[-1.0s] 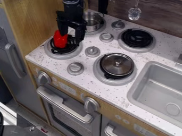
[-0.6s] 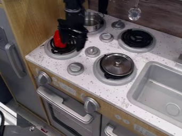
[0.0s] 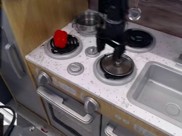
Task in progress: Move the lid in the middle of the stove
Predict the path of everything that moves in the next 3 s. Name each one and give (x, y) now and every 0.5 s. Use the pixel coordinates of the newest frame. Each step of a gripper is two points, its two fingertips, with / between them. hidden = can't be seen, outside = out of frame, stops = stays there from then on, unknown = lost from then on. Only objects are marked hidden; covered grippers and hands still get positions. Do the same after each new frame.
round steel lid: (117, 64) (117, 64) (116, 63) (112, 59) (108, 44) (102, 40) (98, 45)
black robot gripper: (100, 51)/(116, 60) (107, 60)/(123, 68) (108, 61)/(122, 67) (109, 57)/(115, 60) (105, 43)/(110, 45) (99, 39)/(104, 41) (94, 40)/(103, 44)

